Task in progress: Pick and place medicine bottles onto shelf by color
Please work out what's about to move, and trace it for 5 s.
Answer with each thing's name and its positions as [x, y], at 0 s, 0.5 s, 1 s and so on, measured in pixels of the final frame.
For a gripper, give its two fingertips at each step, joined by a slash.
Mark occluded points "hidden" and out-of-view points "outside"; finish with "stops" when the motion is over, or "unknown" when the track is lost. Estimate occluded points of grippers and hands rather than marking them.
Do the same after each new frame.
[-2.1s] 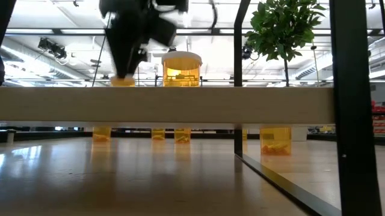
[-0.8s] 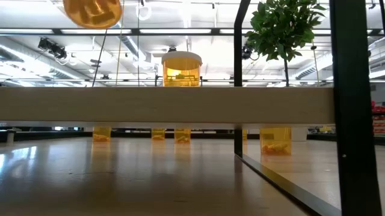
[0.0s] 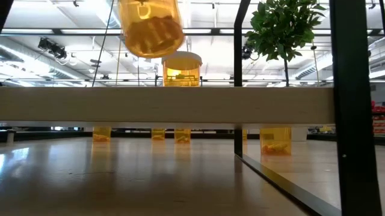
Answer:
amber pill bottle with grey label: [148, 12] [149, 32] [155, 40] [157, 41] [158, 42] stops
left gripper: outside outside outside outside outside outside outside outside [166, 46]/[172, 53] [156, 86]/[162, 88] [155, 107]/[161, 109]

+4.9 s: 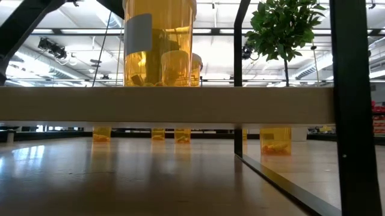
amber pill bottle: [158, 130] [158, 130] [158, 130] [155, 130] hidden [139, 51] [116, 45] [103, 63] [108, 86] [107, 85] [106, 83]
left gripper: [155, 103]/[161, 105] [155, 115]/[160, 116] [154, 121]/[160, 121] [153, 114]/[157, 115] [148, 79]/[154, 81] [136, 37]/[143, 42] [109, 31]/[117, 40] [92, 46]/[104, 60] [97, 73]/[109, 82] [96, 71]/[108, 82] [96, 68]/[108, 82]

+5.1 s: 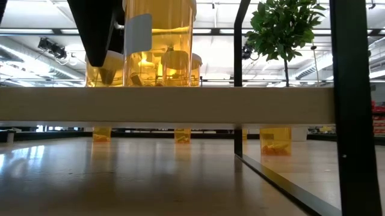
amber pill bottle: [102, 128] [102, 128] [102, 128] [102, 128] [102, 128] [102, 128] [102, 126] [102, 121] [103, 117] hidden [45, 38]
left gripper: [96, 67]/[108, 82] [98, 42]/[115, 59] [103, 36]/[122, 46] [100, 87]/[112, 90] [99, 111]/[109, 113] [99, 118]/[107, 119] [99, 116]/[106, 117] [100, 110]/[106, 112] [101, 98]/[107, 101] [91, 59]/[98, 64] [55, 26]/[58, 37]

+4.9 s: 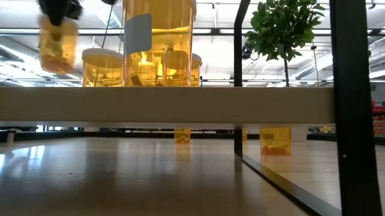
amber pill bottle: [58, 45] [4, 16] [7, 18] [37, 41] [41, 47] stops
left gripper: [55, 26]/[58, 37] outside outside [22, 2]/[45, 32] [25, 10]/[47, 43] [59, 12]/[78, 40] [100, 12]/[116, 32] [142, 12]/[155, 24] [173, 60]/[180, 66] [177, 95]/[183, 97] [179, 106]/[184, 108]

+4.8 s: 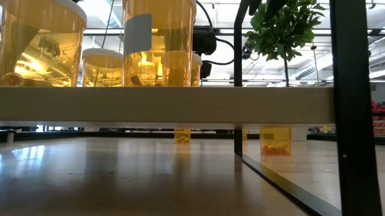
amber pill bottle: [182, 131] [182, 131] [182, 131] [182, 131] [178, 128] [171, 124] hidden hidden [79, 48] [56, 53] [41, 62]
left gripper: [179, 106]/[184, 107] [179, 107]/[184, 109] [180, 120]/[185, 121] [180, 121]/[184, 122] [176, 118]/[180, 119] [167, 102]/[171, 104] [157, 73]/[161, 77] [129, 50]/[134, 55] [73, 33]/[81, 41] [44, 32]/[58, 44] [27, 41]/[43, 56]
right gripper: [251, 15]/[266, 21] [251, 11]/[267, 19] [251, 8]/[268, 16] [251, 7]/[268, 16] [251, 7]/[268, 16] [252, 6]/[269, 14] [254, 2]/[270, 9] [256, 0]/[271, 7] outside outside outside

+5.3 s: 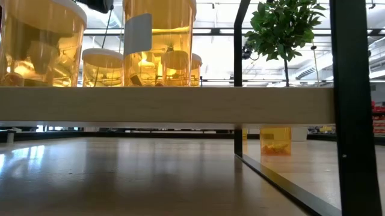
amber pill bottle: [38, 71] [33, 80] stops
left gripper: [25, 54]/[41, 69] [20, 64]/[36, 76] [17, 61]/[38, 76] [19, 45]/[43, 62] [27, 21]/[51, 40] outside outside outside outside outside outside
right gripper: outside outside outside outside [289, 22]/[292, 25] [282, 69]/[286, 72] [274, 100]/[282, 101] [272, 115]/[283, 114] [270, 116]/[279, 115] [268, 115]/[276, 113] [266, 113]/[274, 112]

